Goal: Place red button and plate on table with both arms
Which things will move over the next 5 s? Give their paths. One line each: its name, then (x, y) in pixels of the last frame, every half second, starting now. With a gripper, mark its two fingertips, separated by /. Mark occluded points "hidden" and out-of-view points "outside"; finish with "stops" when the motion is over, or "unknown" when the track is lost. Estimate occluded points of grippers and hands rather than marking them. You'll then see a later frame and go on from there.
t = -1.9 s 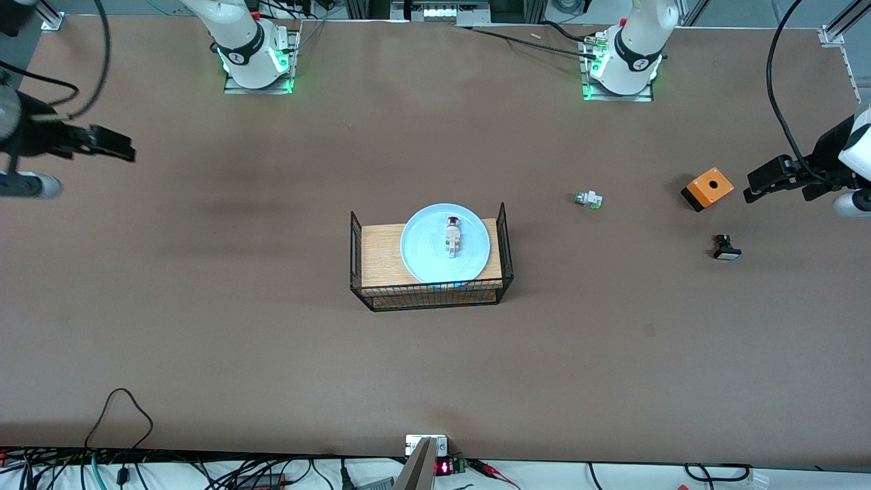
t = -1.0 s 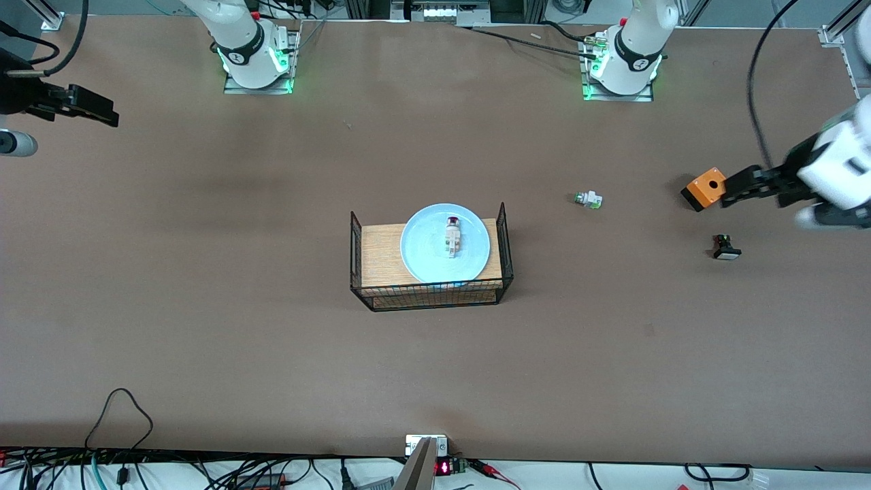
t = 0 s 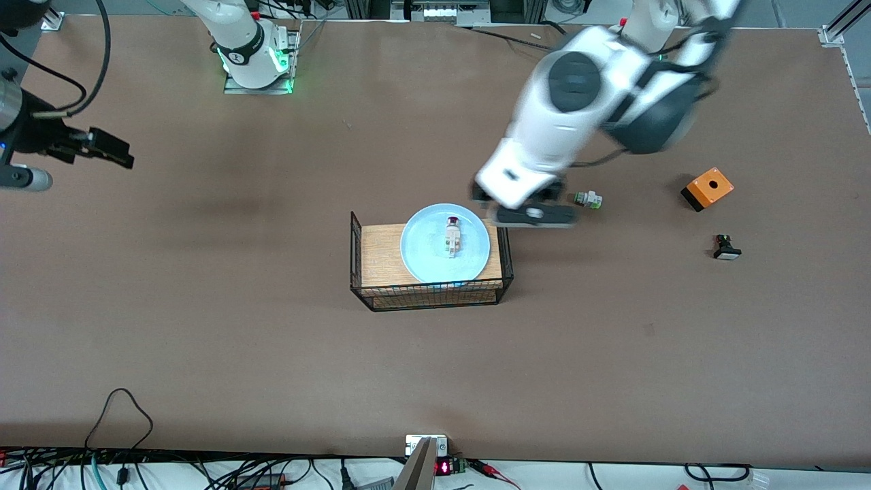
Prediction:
red button switch: (452, 237) (452, 237) hidden hidden hidden hidden (542, 226) (663, 259) (729, 266) (762, 251) (720, 242)
robot's left gripper: (486, 204)/(533, 205) (448, 225)/(492, 223) (440, 235)/(482, 234) (432, 236)/(473, 236) (433, 236)/(458, 237) (437, 234)/(452, 235) (503, 220)/(521, 219) (661, 257)/(681, 256) (720, 264)/(739, 263) (748, 250)/(766, 249) (710, 237)/(726, 237)
robot's right gripper: (75, 158)/(128, 163) (100, 190)/(147, 194) (121, 204)/(163, 210) (128, 207)/(166, 218) (131, 213)/(169, 223) (127, 209)/(166, 216) (162, 205)/(197, 208) (252, 229)/(295, 224) (317, 215)/(366, 209) (359, 219)/(404, 216) (378, 242)/(420, 239)

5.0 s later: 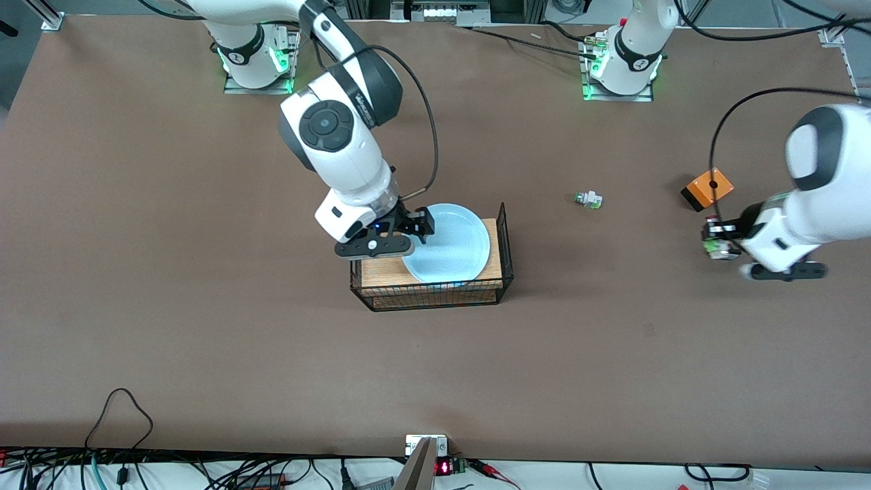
red button switch: (716, 241) (681, 241) (656, 241) (648, 237) stops
light blue plate: (445, 244) (445, 244) (445, 244) (445, 244) (451, 244) (458, 243) (451, 228) (436, 202) (349, 173) (228, 172) (183, 206)
robot's left gripper: (704, 237)/(719, 236) (668, 231)/(682, 231) (647, 240)/(659, 240) (634, 237)/(653, 238) (649, 234)/(687, 238) (705, 231)/(752, 234) (723, 224)/(773, 223) (739, 227)/(791, 226) (757, 220)/(813, 219) (755, 223)/(811, 222) (757, 206)/(813, 204)
robot's right gripper: (381, 243)/(422, 240) (390, 252)/(428, 248) (393, 256)/(427, 252) (392, 263)/(424, 258) (407, 266)/(417, 264) (417, 260)/(420, 259) (406, 236)/(408, 236) (395, 209)/(396, 209) (300, 180)/(302, 180) (179, 194)/(181, 193) (146, 233)/(147, 232)

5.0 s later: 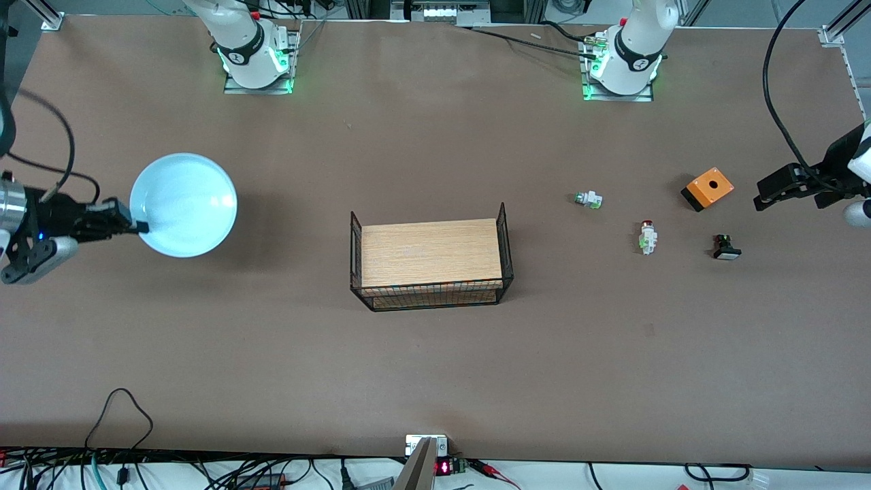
light blue plate: (182, 204) (189, 243) (205, 273) (220, 283) stops
robot's right gripper: (146, 230)/(147, 229) (157, 268)/(158, 268) (175, 299)/(176, 298) (190, 306)/(192, 305) (189, 311)/(195, 305) (179, 319)/(198, 299) (174, 326)/(195, 302) (152, 302)/(183, 285) (121, 245)/(163, 231) (128, 219)/(171, 204) (135, 203)/(183, 189)

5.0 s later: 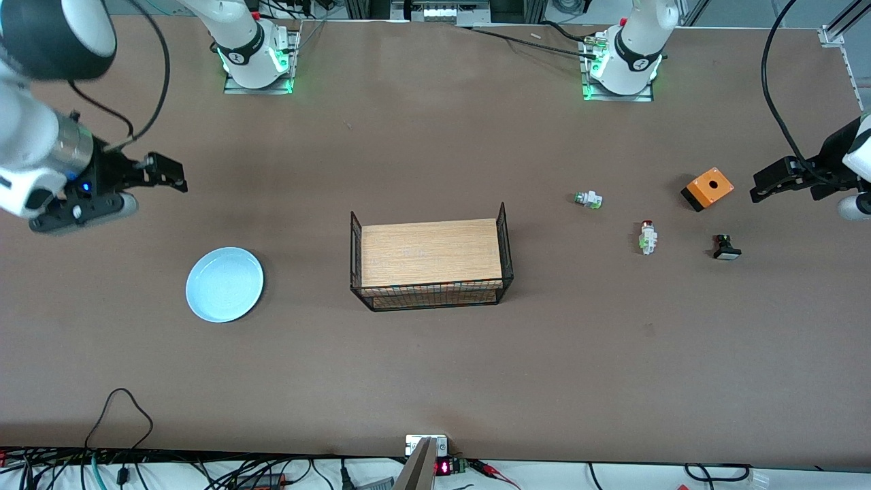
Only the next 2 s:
robot's right gripper: (134, 200)/(183, 187) (139, 156)/(188, 154) (124, 142)/(176, 144) (122, 152)/(175, 156) (118, 159)/(169, 163)

